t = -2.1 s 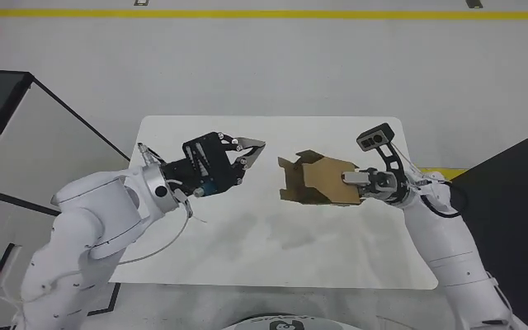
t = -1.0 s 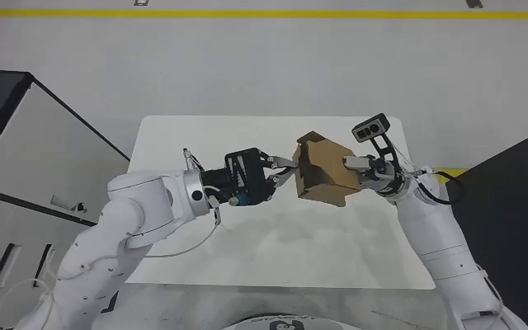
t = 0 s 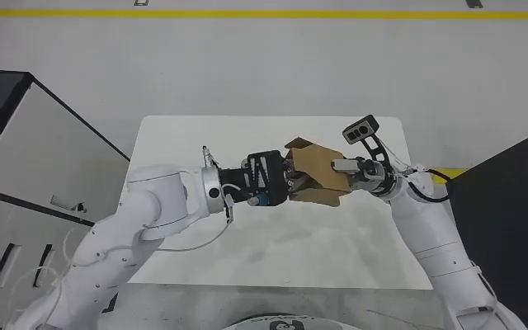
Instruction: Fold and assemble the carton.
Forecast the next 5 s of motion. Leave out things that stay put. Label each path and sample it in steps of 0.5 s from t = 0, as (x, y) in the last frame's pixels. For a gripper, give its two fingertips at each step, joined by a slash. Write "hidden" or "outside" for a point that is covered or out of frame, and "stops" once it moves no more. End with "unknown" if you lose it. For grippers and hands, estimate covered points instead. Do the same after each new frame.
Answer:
robot's left gripper: (314, 170)/(314, 170) (301, 161)/(302, 161) (310, 170)/(310, 171) (317, 175)/(317, 175) (316, 175)/(317, 176) (317, 177)/(318, 177) (317, 183)/(317, 184) (315, 178)/(315, 178) (311, 167)/(312, 168) (291, 143)/(291, 144) (285, 140)/(285, 140)
robot's right gripper: (327, 169)/(326, 169) (339, 164)/(338, 164) (330, 154)/(330, 154) (332, 165)/(331, 165) (332, 163)/(331, 163) (330, 168)/(330, 168) (331, 166)/(330, 167) (330, 166)/(329, 166) (332, 161)/(332, 161) (330, 159)/(329, 160) (329, 166)/(329, 166)

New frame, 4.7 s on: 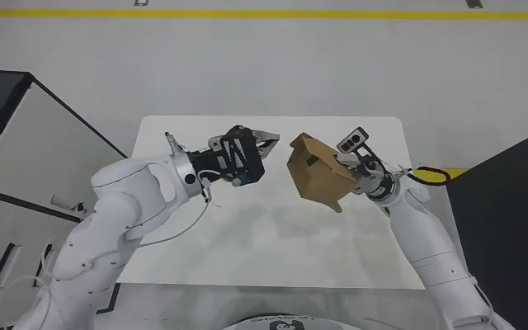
robot's left gripper: (279, 135)/(279, 136) (296, 148)/(296, 148) (312, 162)/(312, 162) (310, 160)/(310, 161) (310, 158)/(311, 158) (309, 156)/(309, 156) (313, 162)/(313, 163) (316, 159)/(316, 159) (320, 164)/(320, 165) stops

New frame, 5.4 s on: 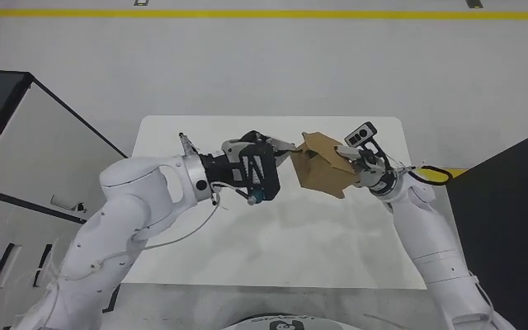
brown cardboard carton: (325, 165) (326, 165) (328, 164) (330, 165) (332, 168) (332, 172) stops
robot's left gripper: (295, 144)/(295, 145) (307, 145)/(307, 146) (314, 153)/(314, 154) (320, 162)/(320, 163) (321, 161)/(321, 162) (322, 166)/(322, 167) (319, 169)/(319, 170) (322, 174)/(322, 175) stops
robot's right gripper: (331, 153)/(330, 154) (326, 159)/(326, 160) (338, 154)/(337, 154) (338, 156)/(337, 156) (339, 160)/(338, 160) (338, 160)/(338, 160) (333, 160)/(332, 161) (334, 163)/(333, 163) (334, 165)/(333, 165) stops

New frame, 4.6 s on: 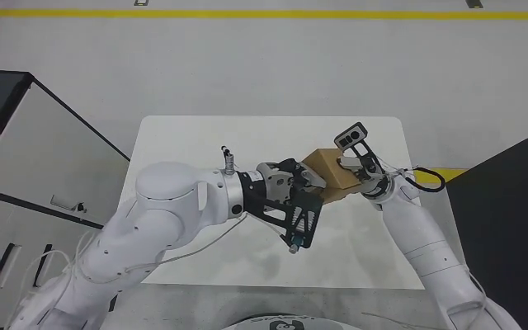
brown cardboard carton: (330, 176) (329, 174) (327, 175) (326, 174) (326, 174) (326, 174) (325, 170) (323, 164) (324, 153) (323, 142) (308, 152)
robot's left gripper: (323, 177)/(323, 178) (324, 176)/(324, 176) (317, 167)/(317, 168) (314, 141)/(308, 186) (271, 124)/(276, 209) (225, 122)/(240, 206) (214, 124)/(229, 209) stops
robot's right gripper: (333, 166)/(333, 167) (332, 167)/(332, 167) (333, 165)/(333, 166) (335, 165)/(334, 165) (335, 165)/(334, 165) (335, 165)/(334, 165) (335, 165)/(334, 165) (313, 167)/(313, 167) (302, 174)/(302, 174) (308, 153)/(309, 152) (297, 171)/(297, 170)

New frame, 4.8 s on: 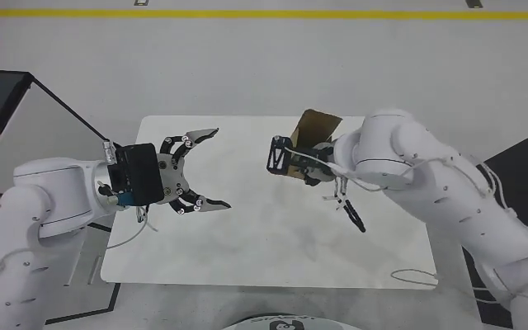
brown cardboard carton: (310, 148) (303, 160) (295, 172) (289, 184) (286, 194) (284, 201) stops
robot's right gripper: (298, 168)/(298, 168) (295, 178)/(295, 178) (285, 194)/(285, 194) (285, 201)/(285, 200) (283, 208)/(283, 208) (281, 216)/(281, 215) (280, 224)/(280, 205) (280, 218)/(286, 186) (282, 219)/(301, 173) (296, 209)/(314, 180) (310, 200)/(318, 185)

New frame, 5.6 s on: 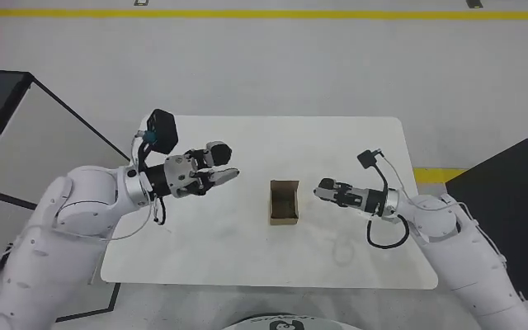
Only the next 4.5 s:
robot's left gripper: (230, 149)/(239, 176) (244, 177)/(244, 177) (251, 195)/(251, 195) (261, 203)/(261, 202) (269, 204)/(269, 204) (277, 202)/(277, 202) stops
robot's right gripper: (314, 193)/(320, 188) (312, 194)/(312, 194) (305, 199)/(305, 199) (302, 202)/(302, 202) (299, 203)/(299, 203) (292, 201)/(292, 202) (287, 201)/(288, 201) stops

